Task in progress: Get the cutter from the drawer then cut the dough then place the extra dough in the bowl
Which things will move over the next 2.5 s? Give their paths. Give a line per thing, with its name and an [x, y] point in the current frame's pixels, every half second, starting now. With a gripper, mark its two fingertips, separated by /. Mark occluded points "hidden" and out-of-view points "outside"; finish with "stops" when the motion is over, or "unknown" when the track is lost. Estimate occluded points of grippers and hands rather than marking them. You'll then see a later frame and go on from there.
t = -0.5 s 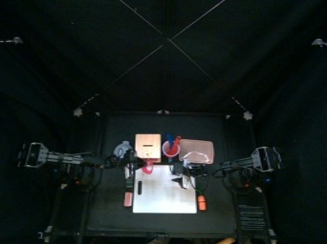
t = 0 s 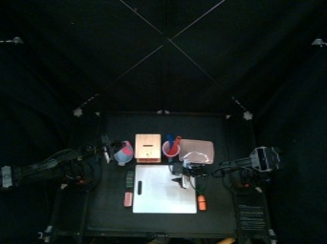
pink dough: [127, 148] [123, 152] [124, 154] stops
left gripper: [126, 145]/[126, 144] [123, 149]/[122, 147] [123, 150]/[121, 147] [125, 149]/[122, 143] [130, 150]/[127, 147] [132, 155]/[131, 154]
right gripper: [171, 180]/[172, 173] [171, 180]/[172, 173] [171, 180]/[172, 173] [171, 180]/[172, 173] [167, 178]/[167, 172] [162, 176]/[162, 170]

